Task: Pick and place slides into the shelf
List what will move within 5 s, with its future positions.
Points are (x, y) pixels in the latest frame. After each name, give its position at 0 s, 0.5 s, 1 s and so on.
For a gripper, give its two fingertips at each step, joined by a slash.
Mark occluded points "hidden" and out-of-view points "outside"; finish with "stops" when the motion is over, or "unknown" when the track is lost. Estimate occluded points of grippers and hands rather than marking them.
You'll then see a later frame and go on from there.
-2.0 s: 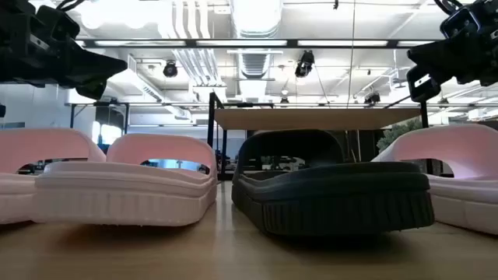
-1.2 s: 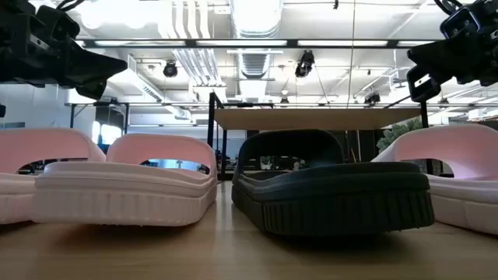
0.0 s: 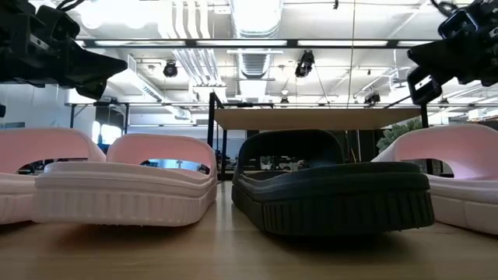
robot's right gripper: (409, 55)/(409, 55) outside outside outside outside outside outside outside outside outside (459, 95)/(459, 94)

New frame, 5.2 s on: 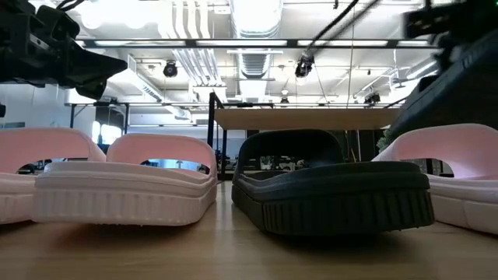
black slide sandal: (458, 101) (445, 126) (432, 152) (421, 164) (412, 168) stops
robot's right gripper: (432, 111)/(431, 111) (410, 143)/(410, 142) (407, 157)/(407, 156) (388, 163)/(385, 155) (386, 161)/(382, 150) (403, 160)/(398, 150) (383, 129)/(375, 127) (341, 98)/(324, 99) (250, 128)/(251, 117) (259, 113)/(264, 104) (293, 138)/(291, 128)

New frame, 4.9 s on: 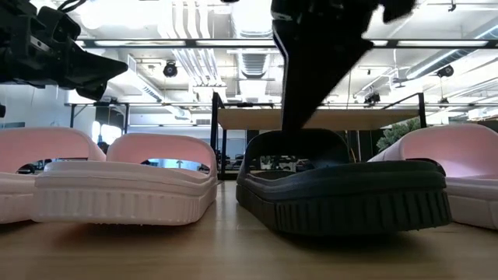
black slide sandal: (341, 184) (321, 182) (307, 82) (315, 115) (331, 155) (340, 158) (348, 160) (356, 163) (363, 166) stops
pink slide sandal: (451, 177) (451, 177) (451, 177) (451, 177) (451, 177) (451, 177) (451, 177) (454, 177) (465, 178) stops
robot's right gripper: (289, 131)/(288, 122) (290, 158)/(291, 146) (290, 103)/(290, 103) (313, 125)/(313, 125) (329, 148)/(329, 147) (330, 149)/(330, 148) (341, 156)/(336, 149) (355, 160)/(350, 150) (352, 124)/(359, 121) (330, 124)/(333, 125) (358, 153)/(358, 153)

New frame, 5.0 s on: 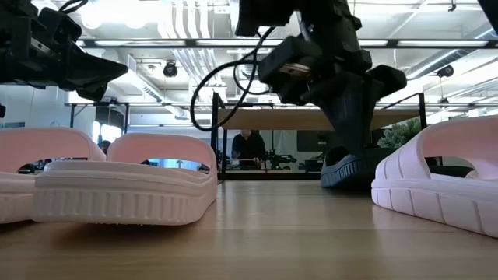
pink slide sandal: (467, 178) (467, 178) (467, 178) (467, 178) (467, 178) (467, 178) (467, 178) (465, 178) (455, 170) (421, 116) (320, 72)
robot's right gripper: (358, 153)/(358, 153) (362, 172)/(362, 172) (386, 167)/(386, 167) (251, 83)/(251, 84) (290, 13)/(298, 32) outside/(444, 15) (496, 76)/(446, 82) (485, 149)/(449, 131) (439, 177)/(427, 164) (394, 128)/(393, 128) (274, 112)/(274, 111)

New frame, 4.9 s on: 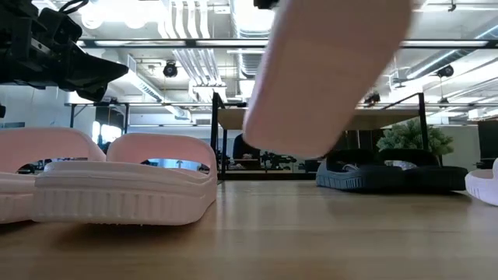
pink slide sandal: (327, 64) (290, 104) (254, 144) (245, 156) (244, 162) stops
pink slide sandal: (492, 184) (492, 184) (492, 184) (492, 184) (492, 184) (492, 184) (492, 184) (492, 184) (482, 161) (457, 103) (413, 75)
robot's right gripper: (293, 108)/(293, 108) (249, 127)/(249, 127) (249, 154)/(249, 154) (252, 155)/(254, 154) (239, 147)/(248, 142) (310, 99)/(310, 95) (489, 54)/(463, 55) outside outside outside (355, 69)/(356, 69)

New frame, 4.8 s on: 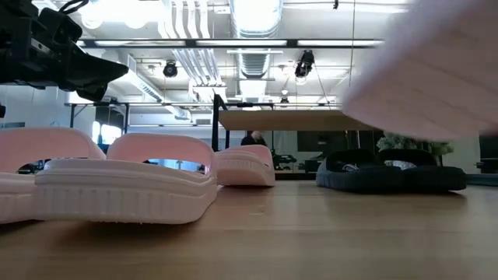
black slide sandal: (423, 170) (423, 170) (423, 170) (423, 170) (424, 170) (429, 170) (434, 170) (437, 170) (437, 170) (437, 170) (433, 170)
black slide sandal: (360, 170) (360, 170) (360, 170) (360, 170) (362, 170) (366, 170) (371, 170) stops
pink slide sandal: (442, 68) (371, 86) (300, 103) (297, 124) (298, 141) (304, 150) (309, 160) (311, 165) (305, 162) stops
robot's right gripper: (426, 72)/(426, 72) (328, 96)/(328, 96) (299, 109)/(299, 109) (290, 128)/(290, 128) (303, 143)/(303, 143) (319, 147)/(319, 147) (309, 151)/(310, 151) (307, 156)/(310, 147) (285, 120)/(291, 115) (315, 130)/(318, 128) (267, 136)/(275, 138)

